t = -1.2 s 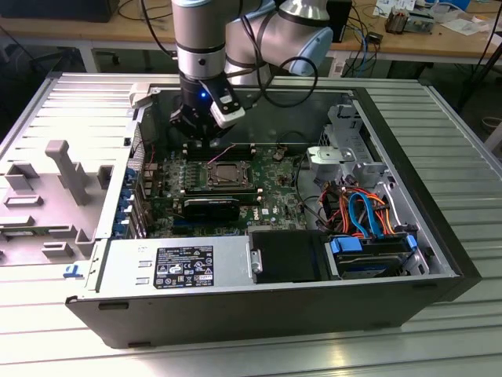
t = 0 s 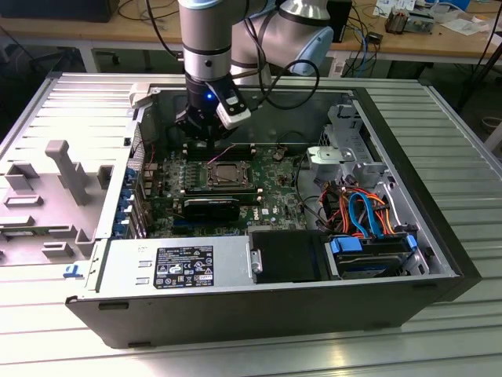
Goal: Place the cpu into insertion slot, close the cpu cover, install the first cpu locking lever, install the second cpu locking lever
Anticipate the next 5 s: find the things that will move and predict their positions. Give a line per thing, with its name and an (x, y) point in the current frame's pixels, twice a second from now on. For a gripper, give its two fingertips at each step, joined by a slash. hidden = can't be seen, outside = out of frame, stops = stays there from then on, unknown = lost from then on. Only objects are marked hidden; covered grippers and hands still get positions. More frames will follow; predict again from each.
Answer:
gripper: (211, 152)/(211, 152) (212, 153)/(211, 153) (213, 153)/(212, 153) (213, 154)/(213, 154) (214, 154)/(214, 154) (215, 154)/(215, 154) (217, 154)/(216, 154) (217, 155)/(216, 155) (217, 156)/(216, 156) (217, 158)/(217, 158) (220, 159)/(220, 159)

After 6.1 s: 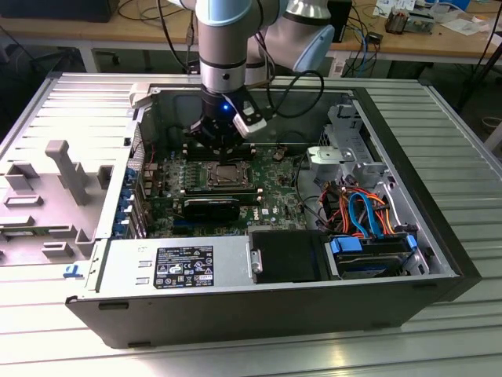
gripper: (224, 161)/(224, 161) (226, 161)/(226, 161) (229, 161)/(229, 161) (231, 161)/(231, 161) (232, 161)/(232, 161) (234, 161)/(234, 161) stops

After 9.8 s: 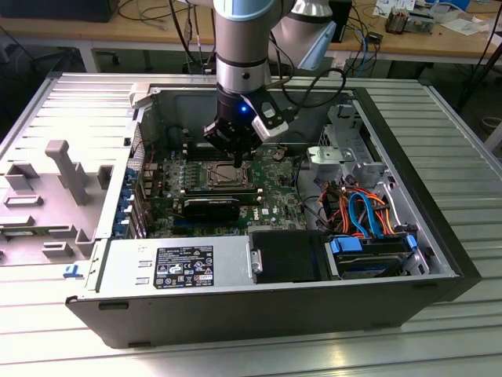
gripper: (238, 165)/(237, 165) (238, 166)/(238, 166) (238, 167)/(238, 167) (238, 167)/(238, 167) (238, 169)/(238, 169) (241, 175)/(240, 175) (242, 181)/(241, 181) (240, 184)/(239, 184) (240, 186)/(239, 186) (239, 183)/(239, 183) (239, 182)/(239, 182)

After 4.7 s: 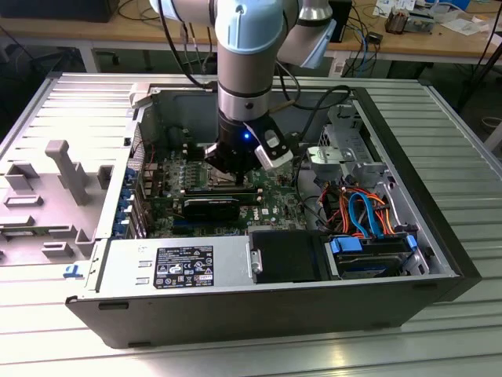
gripper: (239, 180)/(239, 180) (239, 183)/(239, 183) (236, 179)/(236, 179) (233, 180)/(233, 180) (229, 182)/(228, 182) (222, 184)/(221, 184) (216, 185)/(215, 185) (210, 186)/(210, 186) (205, 187)/(204, 187) stops

